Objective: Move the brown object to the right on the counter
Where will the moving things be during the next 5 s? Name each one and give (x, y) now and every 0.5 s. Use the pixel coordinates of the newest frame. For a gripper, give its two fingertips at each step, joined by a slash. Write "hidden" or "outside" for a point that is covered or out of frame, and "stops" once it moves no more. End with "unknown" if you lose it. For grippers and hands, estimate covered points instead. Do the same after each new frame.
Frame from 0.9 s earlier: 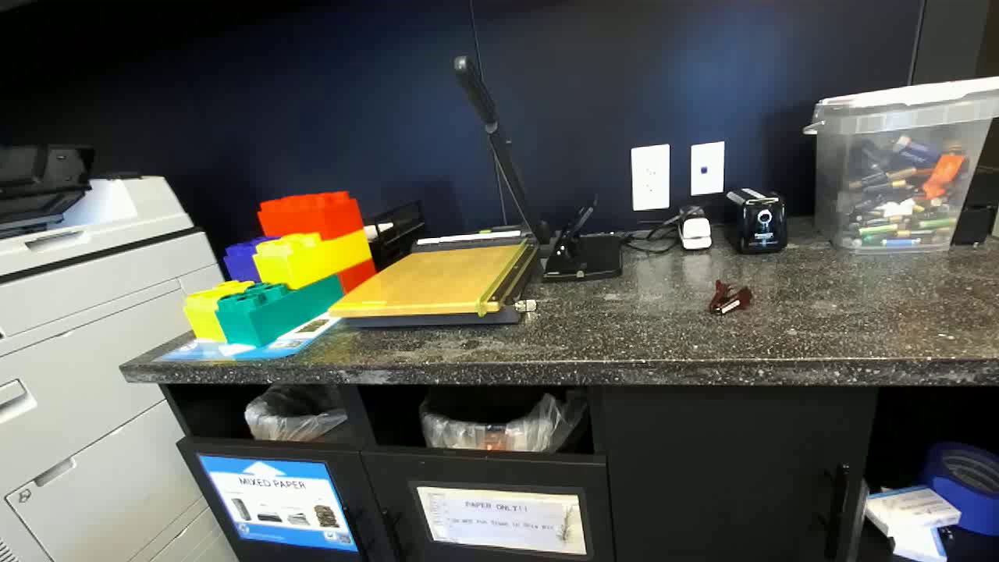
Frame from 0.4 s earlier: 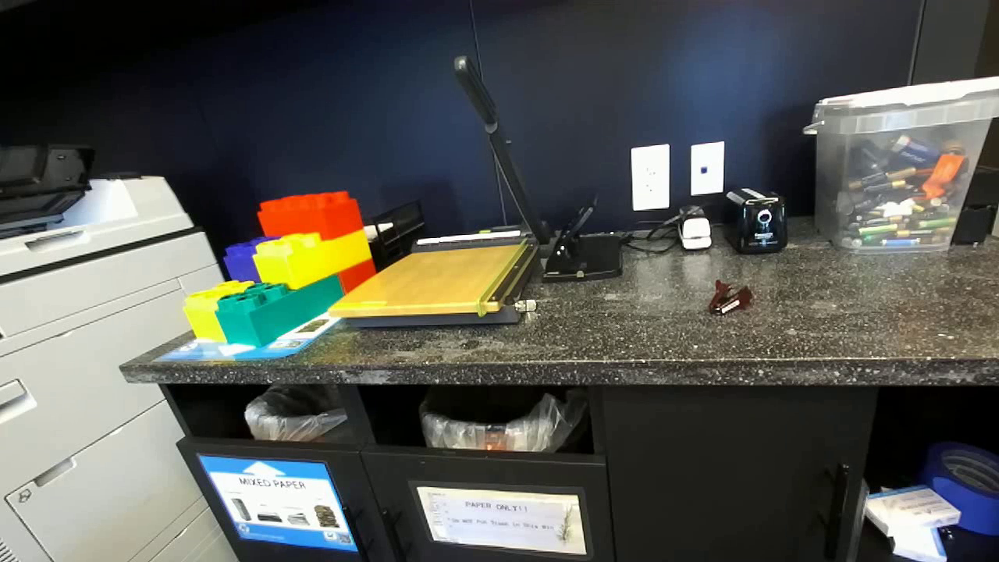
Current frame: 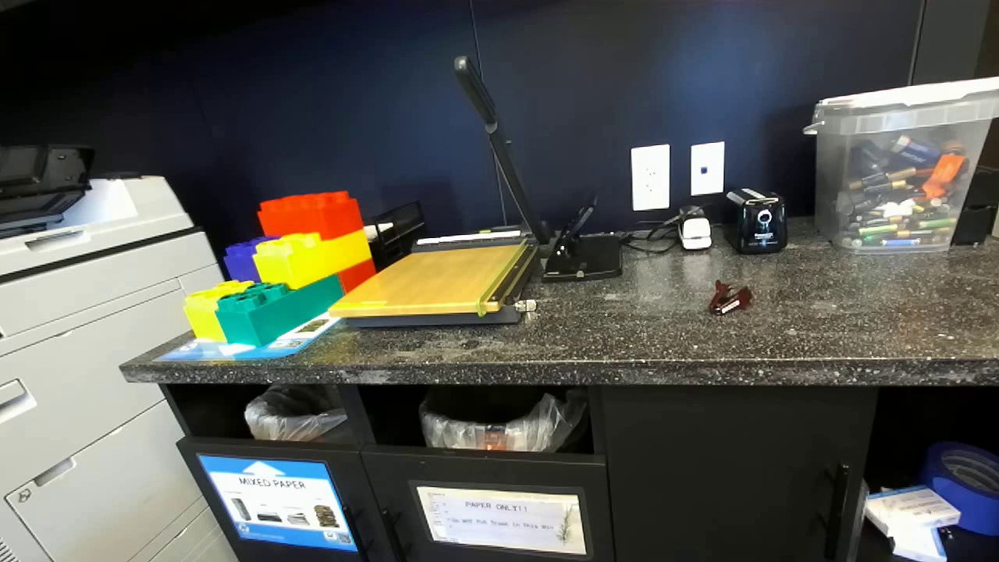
brown staple remover: (729, 297) (729, 297) (729, 297) (729, 297) (729, 297) (726, 296) (722, 289) (772, 252) (876, 236) hidden hidden
gripper: outside outside (973, 113)/(820, 107) (819, 224)/(730, 203) (783, 296)/(713, 271) (751, 320)/(697, 295) (713, 311)/(693, 302) (712, 294)/(696, 287) (883, 264)/(863, 256) outside outside

